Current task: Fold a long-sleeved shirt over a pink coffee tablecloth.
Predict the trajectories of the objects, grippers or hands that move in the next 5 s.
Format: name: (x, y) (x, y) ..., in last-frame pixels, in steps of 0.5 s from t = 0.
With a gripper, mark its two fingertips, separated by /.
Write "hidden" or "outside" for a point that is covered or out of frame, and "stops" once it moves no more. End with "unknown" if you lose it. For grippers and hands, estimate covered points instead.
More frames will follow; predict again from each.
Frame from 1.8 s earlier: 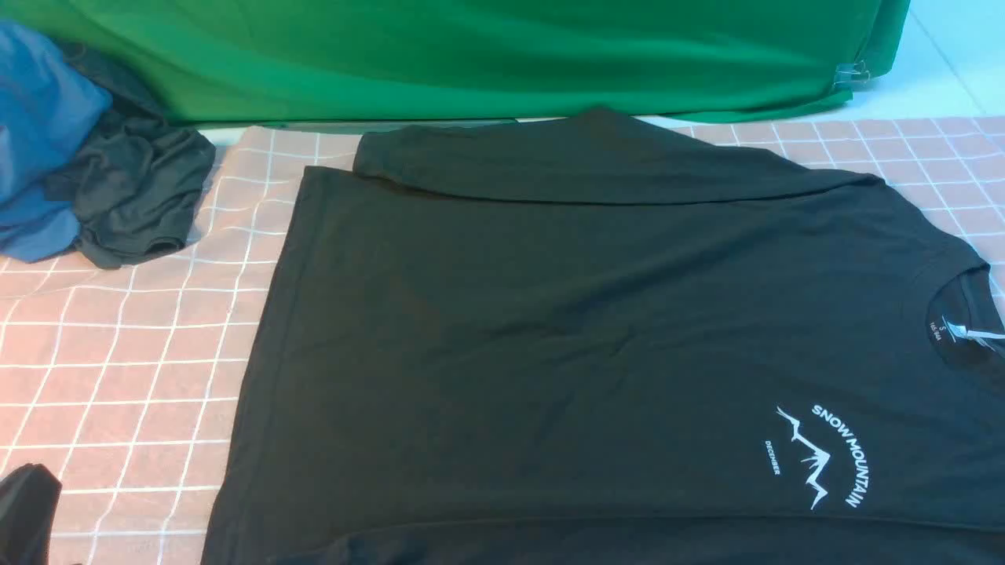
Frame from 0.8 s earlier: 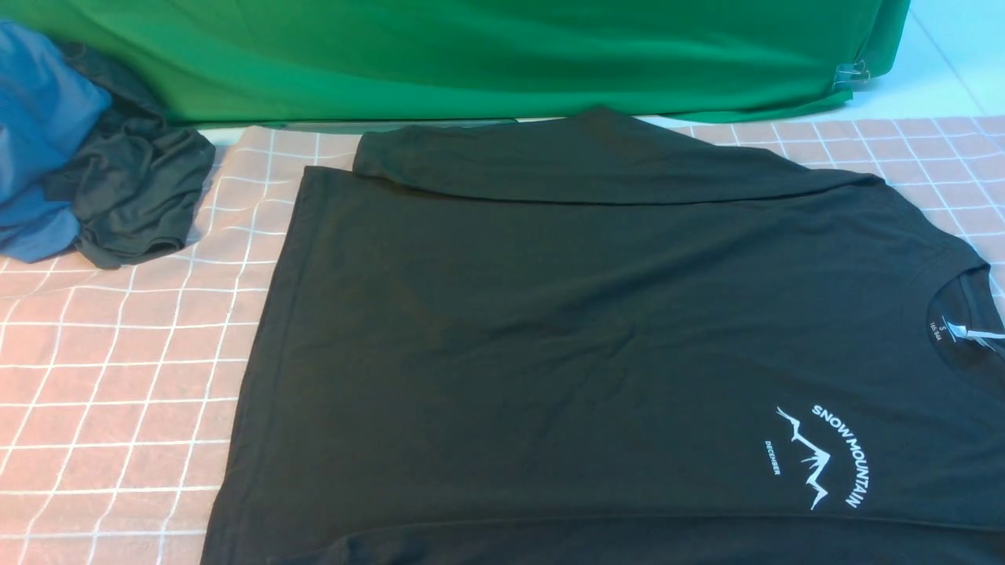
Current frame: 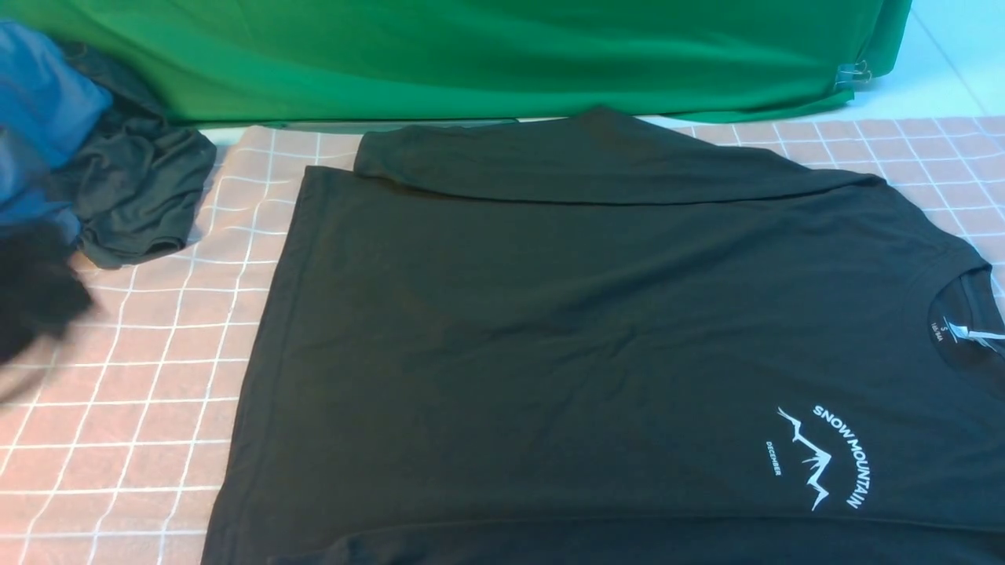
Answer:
robot's left gripper: (66, 299)/(70, 297) outside (245, 561)/(310, 560) outside (320, 484)/(327, 485) (327, 312)/(334, 311) (295, 252)/(301, 251) (320, 234)/(326, 235) (312, 228)/(350, 226) (714, 504)/(725, 508) (716, 539)/(785, 562)

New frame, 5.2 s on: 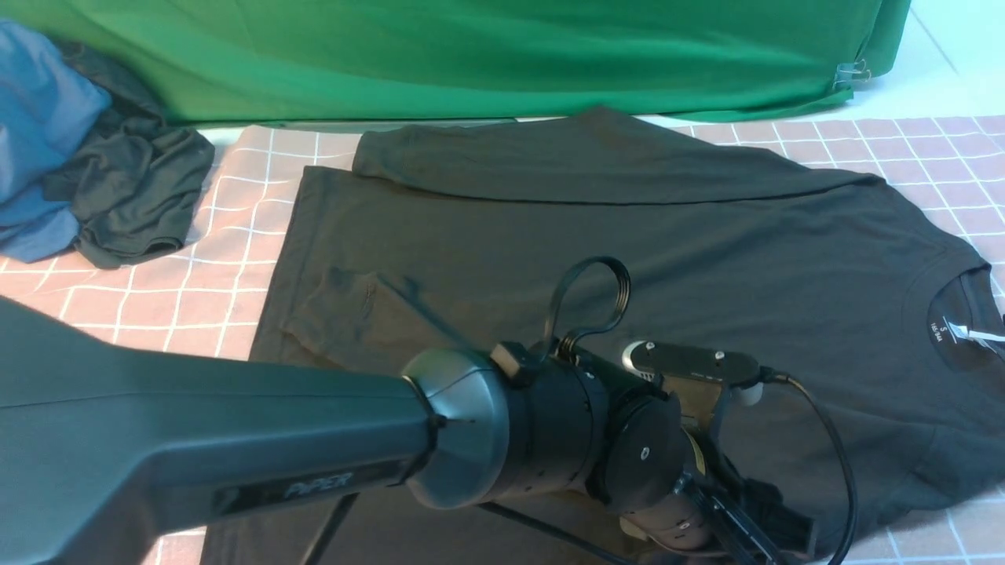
robot's left gripper: (719, 536)/(785, 557) (748, 545)/(756, 548) (775, 550)/(777, 551) (747, 551)/outside (773, 550)/(776, 553) (821, 553)/(824, 556) outside (391, 142)/(394, 141) (330, 130)/(358, 120) (351, 150)/(373, 144) (369, 109)/(371, 109)

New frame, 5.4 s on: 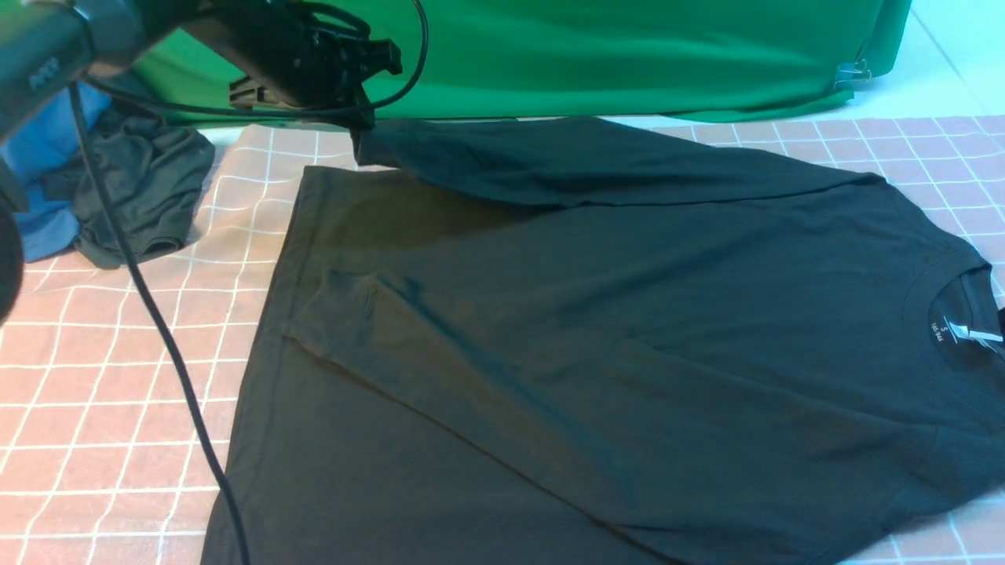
robot's left gripper: (367, 118)/(369, 117) (346, 168)/(347, 168) (337, 225)/(357, 221) (355, 247)/(381, 244) (396, 227)/(400, 227) (358, 198)/(362, 198) (309, 245)/(313, 244) (300, 308)/(304, 308) (248, 315)/(285, 312) outside outside
robot's right gripper: outside outside outside outside outside outside (998, 323)/outside (997, 319)/outside outside stops

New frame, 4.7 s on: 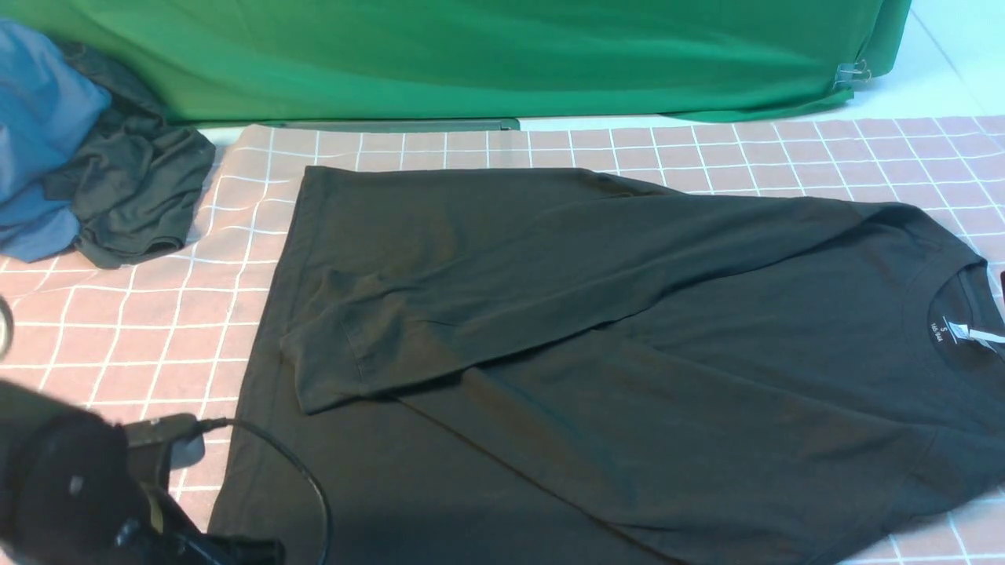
dark long-sleeved shirt: (595, 375) (595, 375) (595, 375) (595, 375) (608, 359) (595, 295) (597, 279) (597, 278) (597, 278) (602, 271) (612, 257)
robot's left gripper: outside outside outside outside (206, 452)/(213, 449) (235, 233)/(241, 230) (292, 212)/(297, 210) (295, 215)/(299, 213) (294, 219)/(299, 217) (294, 207)/(299, 204) (300, 163)/(304, 160)
robot's right gripper: outside (1002, 328)/outside (908, 514)/(970, 506) (890, 503)/(963, 499) (940, 451)/(947, 451) (894, 283)/(900, 282) (820, 214)/(852, 212) (680, 288)/(716, 265) (667, 295)/(694, 265) (671, 232)/(676, 227) (685, 150)/(692, 145)

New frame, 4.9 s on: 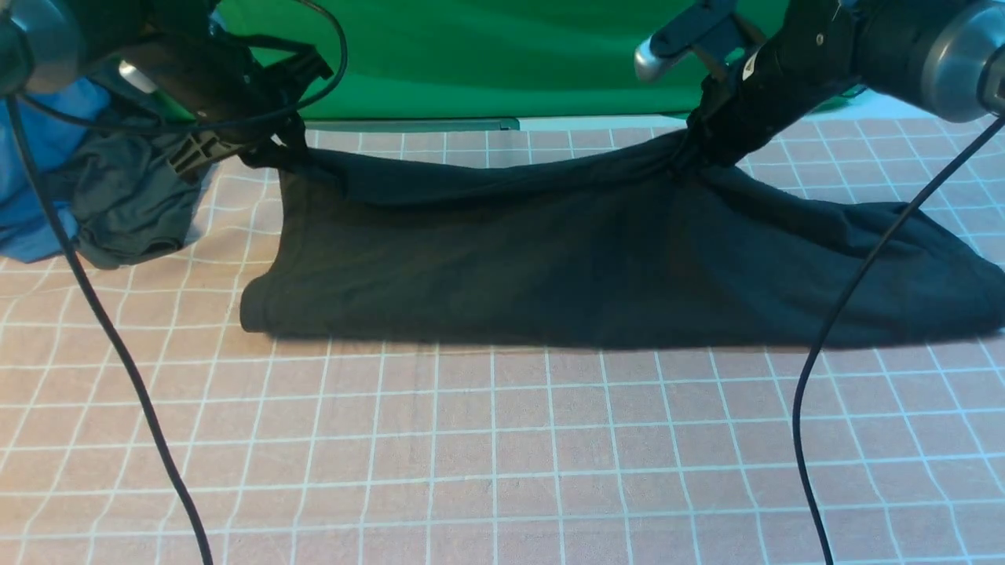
robot's left gripper: (299, 161)/(303, 159) (300, 149)/(307, 143) (311, 160)/(333, 147) (510, 242)/(512, 241) (471, 171)/(473, 171) (404, 171)/(405, 171) (441, 204)/(442, 203) (343, 121)/(345, 120) (257, 190)/(259, 190) (232, 283)/(289, 267) (280, 319)/(291, 315)
robot's right gripper: (690, 154)/(696, 149) (667, 156)/(673, 152) (645, 151)/(671, 131) (693, 124)/(696, 121) (729, 87)/(732, 85) (740, 121)/(743, 119) (735, 122)/(738, 120) (735, 123)/(739, 121) (777, 162)/(780, 160) (783, 167)/(786, 166) (923, 181)/(928, 180)

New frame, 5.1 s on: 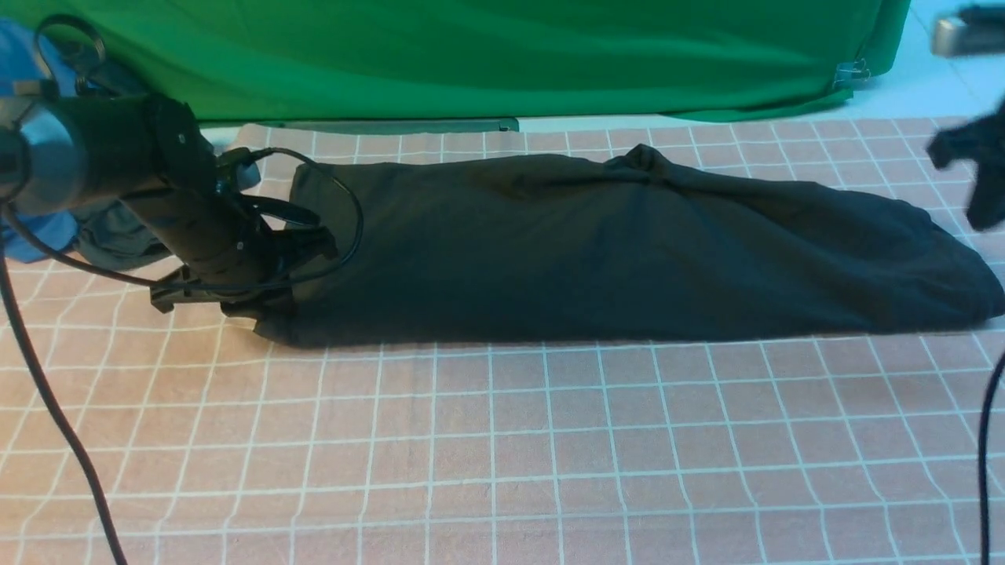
dark long-sleeved shirt: (606, 254) (606, 257) (617, 253) (600, 319) (576, 402) (557, 468) stops
robot's left gripper: (282, 318)/(285, 317) (265, 296)/(269, 295) (269, 255)/(273, 254) (223, 267)/(227, 266) (125, 526)/(130, 524) (67, 538)/(129, 521) (228, 426)/(231, 425) (230, 470)/(231, 469) (235, 472)/(237, 471) (233, 475)/(235, 474) (276, 449)/(277, 449)
robot's right gripper: (969, 224)/(978, 223) (955, 277)/outside (970, 297)/(978, 297) outside outside outside (732, 360)/(752, 348) (670, 350)/(673, 348) (756, 286)/(760, 284) outside (994, 511)/outside

